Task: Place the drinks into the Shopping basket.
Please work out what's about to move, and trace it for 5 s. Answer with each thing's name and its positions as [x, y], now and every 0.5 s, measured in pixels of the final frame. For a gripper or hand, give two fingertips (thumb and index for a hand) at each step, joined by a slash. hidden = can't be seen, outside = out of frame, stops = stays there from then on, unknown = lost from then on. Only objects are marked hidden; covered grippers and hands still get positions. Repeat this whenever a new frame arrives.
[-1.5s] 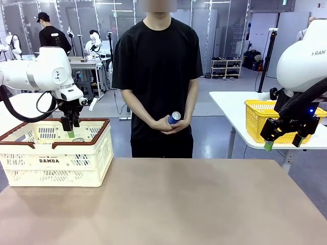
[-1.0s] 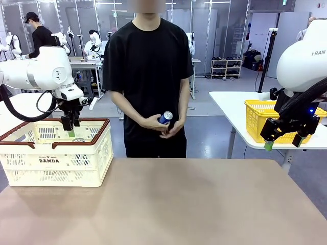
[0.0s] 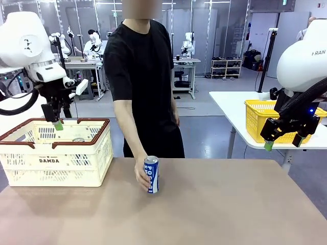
blue Pocari Sweat can: [151, 175] [153, 178] [154, 182] stops
hand on the left: [156, 166]/[150, 180] [159, 162]/[154, 172] [161, 157]/[159, 164] [157, 153]/[155, 157] [140, 148]/[139, 152] [125, 144]/[124, 148] [116, 145]/[115, 149] [114, 146]/[112, 150] stops
hand on the right: [176, 122]/[178, 127] [185, 125]/[186, 130] [194, 128]/[194, 133] [198, 131]/[198, 136] [192, 134]/[192, 138] [180, 135]/[180, 139] [171, 135]/[172, 140] [168, 136]/[171, 139] [169, 135]/[170, 138] stops
robot's left gripper: [60, 130]/[70, 118] [67, 155]/[80, 141] [66, 155]/[79, 141] [73, 152]/[86, 139] [108, 145]/[121, 131] [146, 143]/[155, 129] [147, 145]/[156, 131] [147, 145]/[156, 132] [150, 152]/[159, 137] [152, 167]/[161, 153] [153, 177]/[161, 163]

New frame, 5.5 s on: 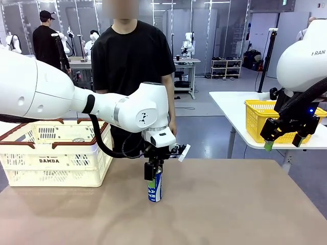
blue Pocari Sweat can: [155, 184] [155, 184] [155, 184] [155, 183] [160, 175] [159, 145] [155, 126] [154, 128] [127, 122] [100, 117] [78, 115]
hand on the left: [114, 145]/[112, 150] [114, 145]/[112, 150] [114, 145]/[112, 150] [114, 145]/[112, 150] [114, 145]/[112, 150] [114, 145]/[112, 150] [114, 146]/[112, 150] [117, 146]/[114, 150] [124, 146]/[121, 149] [131, 146]/[128, 149] [137, 145]/[134, 149]
hand on the right: [171, 133]/[172, 137] [171, 133]/[172, 137] [171, 133]/[172, 137] [172, 133]/[173, 137] [170, 133]/[171, 137] [169, 134]/[170, 137] [168, 134]/[169, 137] [170, 133]/[171, 136] [177, 135]/[178, 138] [185, 137]/[185, 140] [191, 139]/[192, 142]
robot's left gripper: [153, 185]/[161, 171] [154, 185]/[160, 171] [155, 183]/[160, 173] [157, 180]/[159, 177] [160, 177]/[164, 168] [161, 143]/[165, 134] [154, 123]/[160, 115] [154, 125]/[160, 117] [145, 125]/[150, 117] [105, 113]/[108, 107] [77, 112]/[79, 105]

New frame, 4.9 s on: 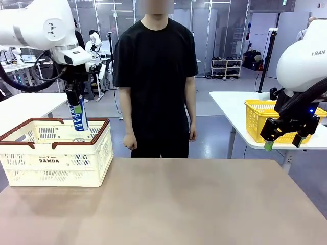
blue Pocari Sweat can: [78, 113] [77, 123] [77, 132] [78, 136] [79, 142] [81, 150] [81, 155] [81, 160] [81, 163] stops
hand on the left: [136, 145]/[133, 149] [140, 145]/[137, 148] [144, 145]/[141, 148] stops
hand on the right: [191, 138]/[191, 141] [195, 141]/[195, 145] [199, 144]/[199, 148] stops
robot's left gripper: [79, 111]/[81, 105] [77, 118]/[79, 111] [76, 131]/[78, 124] [78, 137]/[80, 129] [80, 141]/[82, 133] [84, 146]/[88, 139] [84, 153]/[88, 145] [80, 154]/[84, 147] [79, 158]/[83, 150] stops

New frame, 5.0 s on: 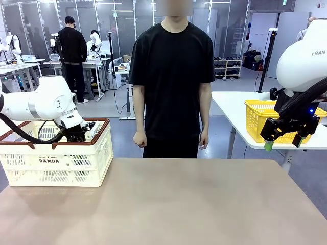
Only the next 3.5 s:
hand on the left: [147, 144]/[143, 147] [147, 144]/[143, 147] [147, 144]/[143, 147] [143, 143]/[140, 145] [137, 142]/[134, 145] [128, 144]/[125, 146] [122, 146]/[119, 149] [119, 147]/[116, 151]
hand on the right: [200, 145]/[200, 149] [199, 145]/[200, 149] [199, 145]/[200, 149] [198, 146]/[199, 150] [194, 147]/[195, 150] [186, 148]/[186, 151] [180, 147]/[181, 150] [177, 145]/[178, 149]
robot's left gripper: [78, 159]/[83, 151] [77, 160]/[84, 150] [75, 157]/[83, 145] [69, 148]/[77, 136] [58, 134]/[67, 122] [58, 132]/[66, 120] [55, 146]/[67, 134] [55, 159]/[68, 145]

